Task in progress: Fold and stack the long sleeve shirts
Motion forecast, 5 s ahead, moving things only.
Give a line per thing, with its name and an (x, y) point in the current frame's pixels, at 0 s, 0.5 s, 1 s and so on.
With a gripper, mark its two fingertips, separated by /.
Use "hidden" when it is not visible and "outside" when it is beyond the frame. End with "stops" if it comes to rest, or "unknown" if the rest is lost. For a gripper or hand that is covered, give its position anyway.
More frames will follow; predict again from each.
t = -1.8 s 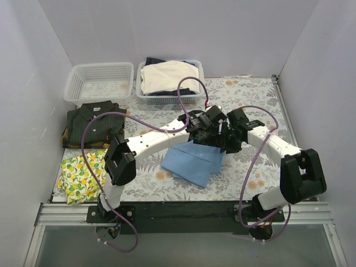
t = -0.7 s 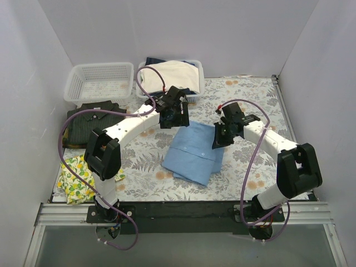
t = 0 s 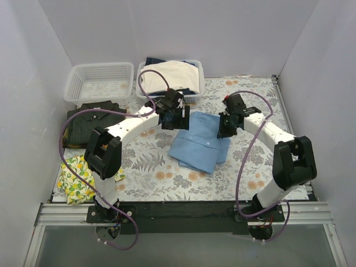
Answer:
light blue long sleeve shirt: (200, 143) (205, 143) (205, 144) (204, 145) (196, 152) (195, 156) (194, 157) (188, 154) (185, 153) stops
robot's left gripper: (174, 129)/(188, 129) (181, 132)/(195, 135) (195, 116)/(208, 122) (192, 124)/(205, 128) (171, 145)/(185, 146) (173, 128)/(188, 130) (177, 141)/(191, 143) (167, 140)/(182, 138) (163, 149)/(177, 145) (162, 150)/(176, 146) (159, 146)/(176, 142)
robot's right gripper: (218, 136)/(219, 136) (224, 141)/(230, 142) (226, 129)/(235, 130) (202, 150)/(210, 149) (202, 160)/(209, 159) (211, 156)/(219, 154) (218, 162)/(232, 162) (209, 164)/(221, 168) (201, 153)/(213, 158) (194, 154)/(200, 156) (200, 156)/(200, 156)

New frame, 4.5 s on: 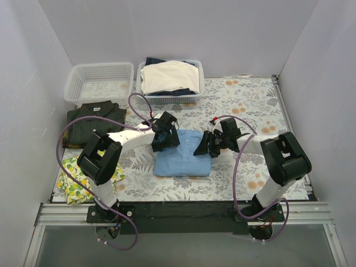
light blue long sleeve shirt: (183, 154) (185, 154) (227, 134) (227, 130) (217, 135) (212, 139) (209, 141) (211, 143) (213, 142) (216, 141) (206, 144)
robot's left gripper: (162, 150)/(176, 146) (159, 146)/(176, 142) (149, 119)/(167, 112) (140, 118)/(158, 111) (124, 120)/(142, 111) (131, 120)/(147, 111) (163, 135)/(178, 129) (171, 138)/(185, 131) (183, 146)/(196, 143) (185, 149)/(198, 148) (172, 142)/(186, 140)
robot's right gripper: (194, 154)/(200, 156) (200, 156)/(200, 156) (244, 134)/(244, 134) (229, 123)/(229, 123) (196, 148)/(201, 140) (193, 147)/(205, 140) (196, 148)/(196, 148) (202, 163)/(202, 163) (205, 136)/(210, 135) (229, 138)/(232, 139) (221, 161)/(223, 161)

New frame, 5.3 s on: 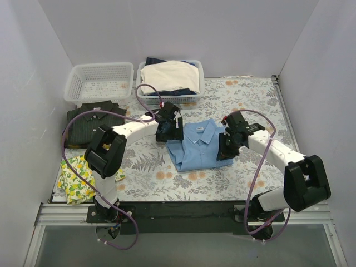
light blue long sleeve shirt: (199, 146) (199, 146) (199, 146) (195, 144) (186, 142) (181, 141) (181, 141) (181, 141) stops
robot's left gripper: (167, 141)/(182, 140) (176, 144)/(188, 141) (186, 144)/(189, 143) (184, 138)/(185, 137) (167, 138)/(168, 137) (152, 143)/(165, 137) (151, 127)/(165, 121) (162, 132)/(166, 129) (160, 127)/(164, 124) (157, 127)/(166, 123) (164, 127)/(165, 127)
robot's right gripper: (217, 159)/(220, 159) (222, 145)/(224, 145) (223, 144)/(225, 145) (225, 143)/(227, 143) (216, 137)/(221, 138) (208, 132)/(215, 133) (204, 127)/(212, 128) (203, 129)/(208, 129) (205, 125)/(205, 125) (204, 122)/(204, 122) (204, 122)/(204, 122)

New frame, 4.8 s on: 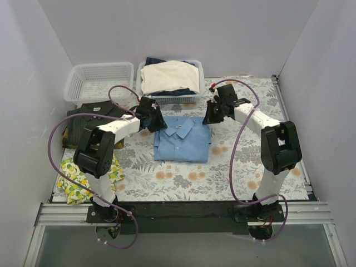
light blue long sleeve shirt: (182, 139) (182, 138) (182, 130) (182, 128) (182, 127) (182, 127) (183, 126) (176, 127) (172, 128) (154, 126) (124, 118)
robot's left gripper: (161, 128)/(166, 126) (163, 120)/(165, 120) (161, 118)/(166, 116) (148, 120)/(163, 115) (150, 131)/(165, 125) (156, 127)/(167, 123) (157, 127)/(169, 124) (154, 127)/(165, 124) (156, 127)/(157, 127) (136, 127)/(138, 127) (109, 105)/(111, 105)
robot's right gripper: (204, 122)/(204, 122) (204, 121)/(204, 121) (201, 112)/(201, 112) (202, 110)/(205, 111) (203, 112)/(208, 112) (204, 113)/(209, 113) (196, 127)/(201, 128) (189, 129)/(193, 129) (188, 129)/(192, 129) (194, 121)/(203, 121) (196, 122)/(206, 122)

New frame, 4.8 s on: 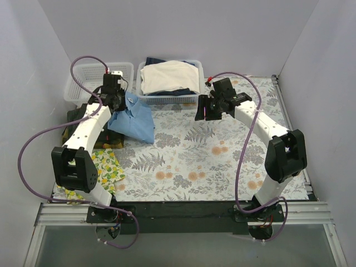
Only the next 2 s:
light blue long sleeve shirt: (133, 120) (106, 114) (100, 120) (98, 122) (97, 122)
robot's left gripper: (118, 107)/(120, 107) (83, 104)/(85, 104) (71, 121)/(80, 117) (63, 117)/(81, 104) (109, 112)/(128, 104)
robot's right gripper: (196, 119)/(205, 119) (196, 123)/(206, 123) (194, 123)/(204, 123) (195, 123)/(205, 123) (209, 120)/(220, 120)

